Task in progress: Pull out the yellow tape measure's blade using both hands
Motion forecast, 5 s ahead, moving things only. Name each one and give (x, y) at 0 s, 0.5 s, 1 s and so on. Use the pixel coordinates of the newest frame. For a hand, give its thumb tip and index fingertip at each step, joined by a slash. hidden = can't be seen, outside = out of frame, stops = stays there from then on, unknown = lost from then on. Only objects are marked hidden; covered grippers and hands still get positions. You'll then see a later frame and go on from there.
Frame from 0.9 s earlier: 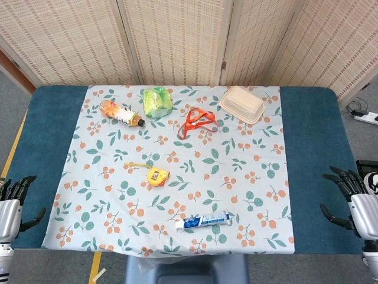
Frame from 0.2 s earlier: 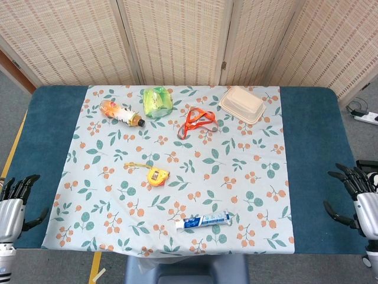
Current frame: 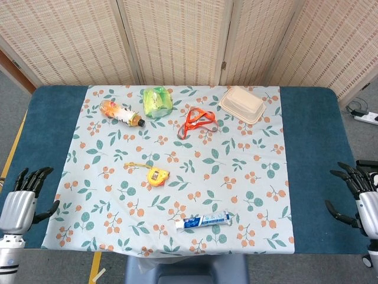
yellow tape measure: (157, 176) (157, 176) (157, 176) (157, 176) (158, 176) (164, 178) (181, 183) (193, 189) (198, 191) stops
left robot hand: (58, 201)/(53, 169) (115, 190)/(125, 159) (151, 192)/(165, 164) (153, 189)/(164, 167) (155, 187)/(163, 166) (162, 188)/(167, 168) (179, 195)/(186, 172) (190, 201)/(198, 178) (195, 202)/(203, 180) stops
right robot hand: (326, 201)/(330, 172) (327, 199)/(331, 170) (327, 199)/(331, 171) (328, 199)/(333, 171) (329, 199)/(333, 171) (317, 198)/(320, 171) (270, 193)/(266, 172) (229, 190)/(223, 174) (219, 193)/(214, 181) (216, 193)/(212, 182) (214, 192)/(210, 183)

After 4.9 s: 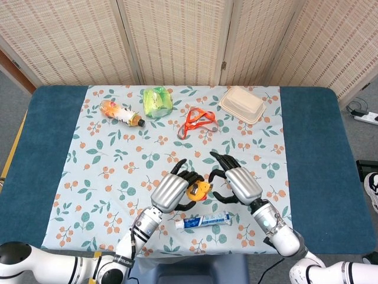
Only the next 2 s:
yellow tape measure: (198, 191) (197, 190) (196, 190) (189, 187) (170, 180)
left robot hand: (196, 202)/(204, 180) (194, 201)/(202, 179) (193, 201)/(201, 179) (187, 198)/(194, 177) (168, 190)/(175, 170)
right robot hand: (213, 192)/(209, 182) (215, 193)/(215, 188) (214, 193)/(215, 189) (217, 191)/(218, 188) (233, 191)/(234, 188)

